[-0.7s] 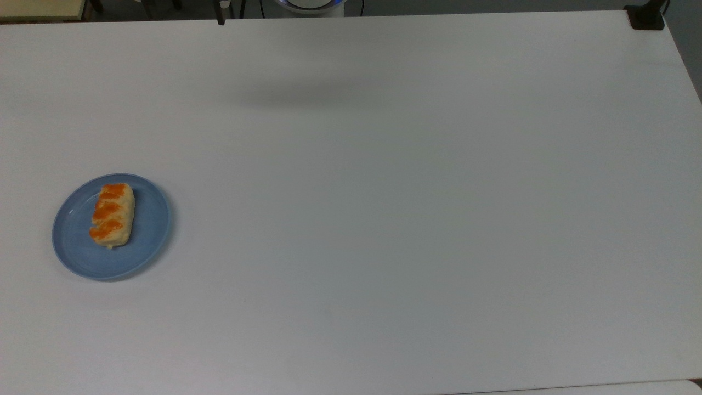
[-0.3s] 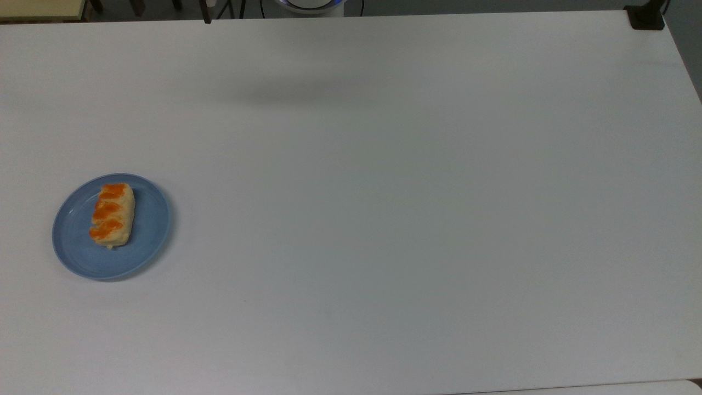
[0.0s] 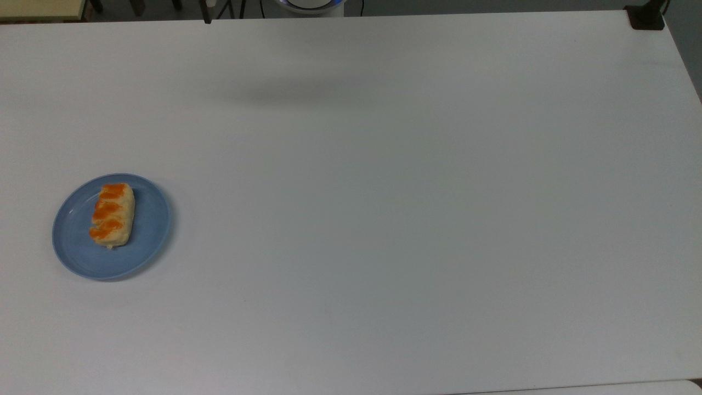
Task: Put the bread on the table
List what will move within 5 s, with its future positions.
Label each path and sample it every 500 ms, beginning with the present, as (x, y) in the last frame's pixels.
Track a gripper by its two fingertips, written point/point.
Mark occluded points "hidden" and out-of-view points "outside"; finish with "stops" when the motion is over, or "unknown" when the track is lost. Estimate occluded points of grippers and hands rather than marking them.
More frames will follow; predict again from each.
golden bread roll: (113, 215) (113, 215) (113, 215) (113, 215) (113, 215) (113, 215) (113, 215) (112, 216) (130, 204) (187, 189) (265, 155)
black robot gripper: (138, 14)/(207, 22) (141, 15)/(210, 23) (130, 13)/(200, 21) (91, 19)/(159, 30) (46, 63)/(109, 81) (48, 136)/(104, 155) (74, 181)/(126, 199) (95, 195)/(132, 208) (122, 186)/(142, 194) (178, 168)/(195, 174) (255, 141)/(272, 144)

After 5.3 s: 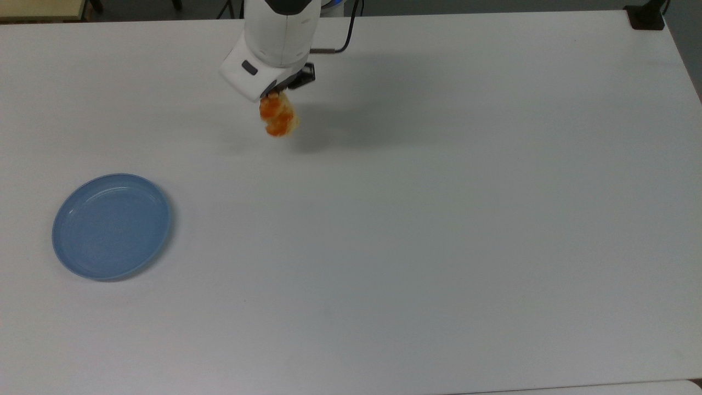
golden bread roll: (278, 109) (311, 114) (312, 117) (307, 106) stops
black robot gripper: (268, 99)/(284, 101) (302, 104)/(318, 107) (302, 108)/(322, 111) (287, 106)/(335, 107) (286, 103)/(335, 104) (244, 86)/(300, 90) (208, 77)/(263, 77) (231, 83)/(282, 80) (223, 75)/(276, 73) (185, 41)/(247, 45) (156, 11)/(223, 16)

